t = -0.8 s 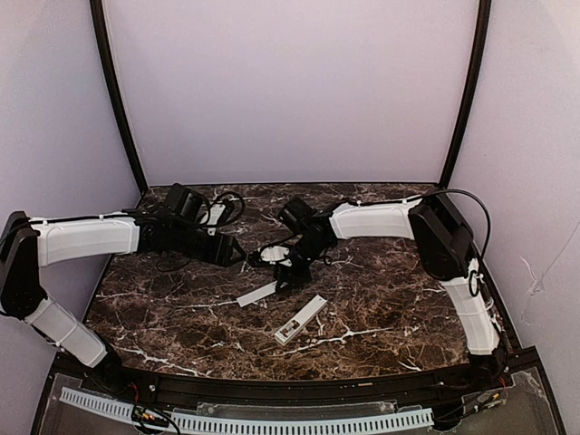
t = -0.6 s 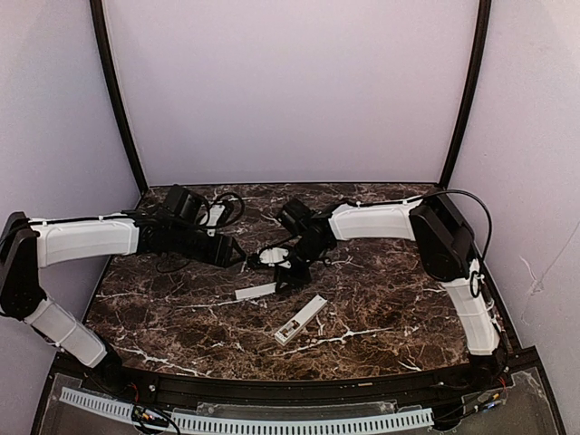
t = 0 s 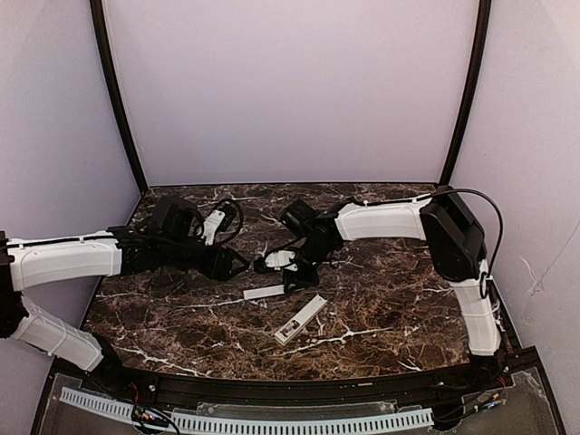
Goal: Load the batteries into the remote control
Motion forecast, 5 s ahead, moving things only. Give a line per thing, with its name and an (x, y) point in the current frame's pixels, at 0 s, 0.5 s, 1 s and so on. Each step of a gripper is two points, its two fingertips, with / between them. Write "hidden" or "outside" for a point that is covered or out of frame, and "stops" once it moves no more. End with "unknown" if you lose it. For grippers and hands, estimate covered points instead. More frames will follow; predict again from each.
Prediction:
white battery cover: (272, 291) (273, 291) (275, 291) (277, 291) (278, 291) (280, 291) (281, 291) (283, 291) (284, 291) stops
left gripper: (249, 266)/(249, 263) (248, 267)/(248, 264) (247, 268)/(247, 265) (246, 269)/(246, 266) (244, 270)/(245, 266) (243, 271)/(244, 267) (242, 272)/(243, 268) (241, 273)/(242, 269) stops
right gripper: (285, 285)/(286, 294) (286, 284)/(288, 293) (288, 282)/(290, 291) (290, 281)/(292, 290) (292, 280)/(294, 289) (294, 279)/(296, 288) (295, 278)/(298, 287) (297, 277)/(300, 286) (299, 276)/(302, 285) stops

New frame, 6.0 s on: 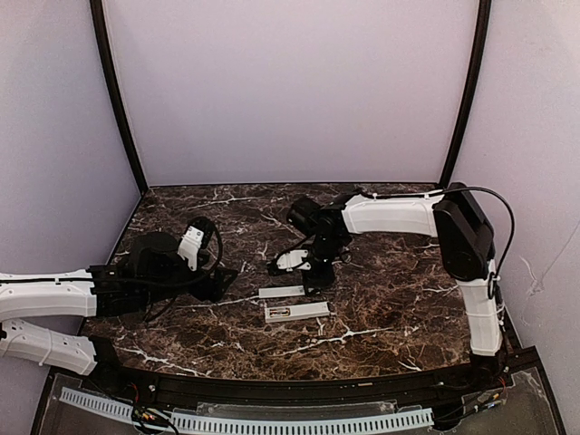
white battery cover: (289, 291) (289, 291) (290, 290) (289, 283) (290, 286) (291, 300) (291, 309) (291, 310) (291, 310) (290, 309) (283, 307)
left gripper: (237, 275)/(238, 271) (236, 273)/(237, 269) (233, 273)/(235, 269) (233, 273)/(235, 270) (235, 273)/(237, 270) (236, 274)/(237, 270) (237, 274)/(237, 270) (237, 275)/(239, 272) (241, 282)/(242, 278) (239, 289)/(240, 285) (233, 296)/(234, 293)
right gripper: (305, 285)/(308, 295) (305, 285)/(308, 295) (306, 285)/(308, 295) (308, 279)/(310, 288) (310, 282)/(312, 291) (312, 296)/(313, 305) (311, 304)/(314, 313) (312, 306)/(315, 316) (311, 306)/(315, 317) (308, 307)/(311, 318) (300, 307)/(302, 318)

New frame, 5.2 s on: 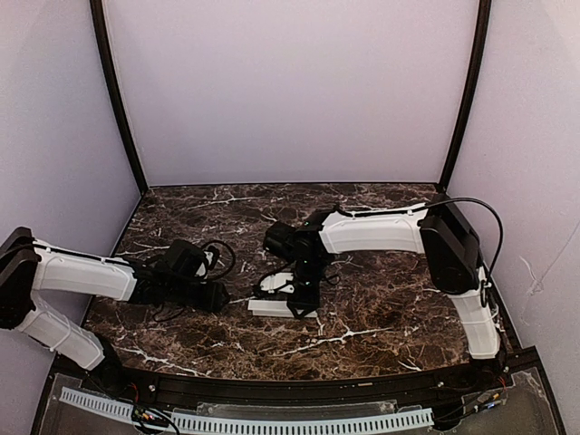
left gripper: (229, 300)/(230, 296) (238, 303)/(239, 299) (244, 304)/(245, 301) (248, 305)/(249, 301) (250, 303)/(250, 299) (248, 296)/(249, 292) (252, 301)/(254, 296) (257, 307)/(258, 300) stops

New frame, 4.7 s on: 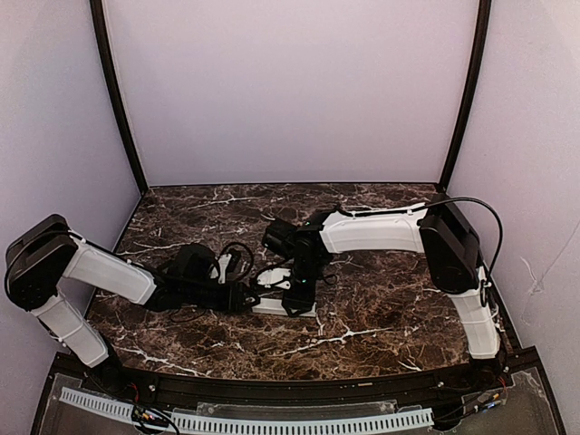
right gripper: (291, 306)/(291, 317) (291, 306)/(291, 317) (292, 306)/(292, 318) (294, 306)/(294, 317) (289, 305)/(289, 314) (285, 304)/(285, 313) (286, 304)/(286, 312) (286, 305)/(286, 312) (287, 300)/(288, 304) (295, 303)/(297, 307) (299, 304)/(301, 307)

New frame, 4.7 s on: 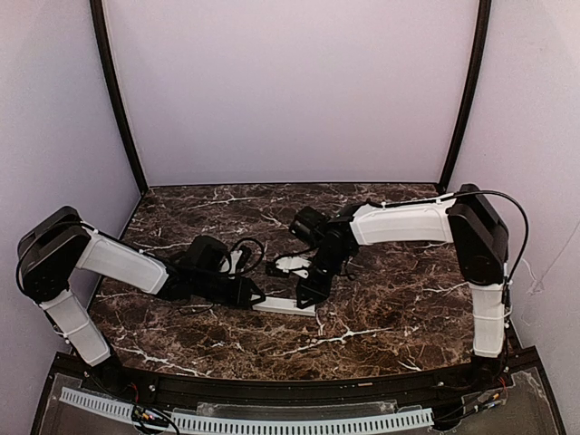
white battery cover: (284, 304) (284, 304) (284, 304) (284, 304) (284, 304) (286, 304) (287, 304) (291, 304) stops
white remote control: (285, 306) (285, 306) (285, 306) (285, 306) (285, 306) (286, 306) (288, 306) (292, 306) stops
right gripper: (299, 304)/(301, 308) (299, 304)/(300, 307) (298, 303)/(300, 306) (298, 303)/(300, 305) (298, 303)/(300, 306) (300, 305)/(302, 307) (305, 307)/(306, 311) (312, 311)/(313, 317) (317, 313)/(318, 319) (321, 310)/(323, 315) (330, 289)/(332, 293)

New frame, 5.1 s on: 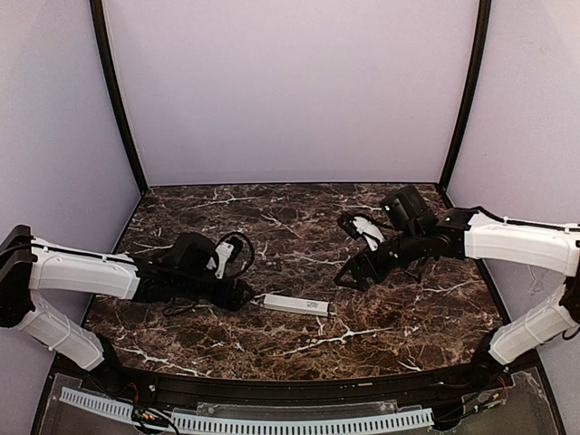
left gripper: (254, 295)/(255, 292) (259, 299)/(260, 295) (264, 301)/(265, 297) (267, 300)/(268, 296) (269, 300)/(269, 296) (269, 299)/(270, 295) (270, 297)/(271, 294) (272, 295)/(273, 292) (273, 297)/(274, 292) (278, 300)/(280, 294) (289, 306)/(292, 299)
right gripper: (333, 280)/(336, 284) (330, 294)/(332, 297) (326, 304)/(328, 308) (324, 307)/(325, 311) (323, 309)/(325, 313) (322, 310)/(324, 313) (322, 310)/(324, 314) (323, 312)/(325, 315) (325, 308)/(326, 312) (328, 290)/(329, 293) (332, 261)/(334, 265)

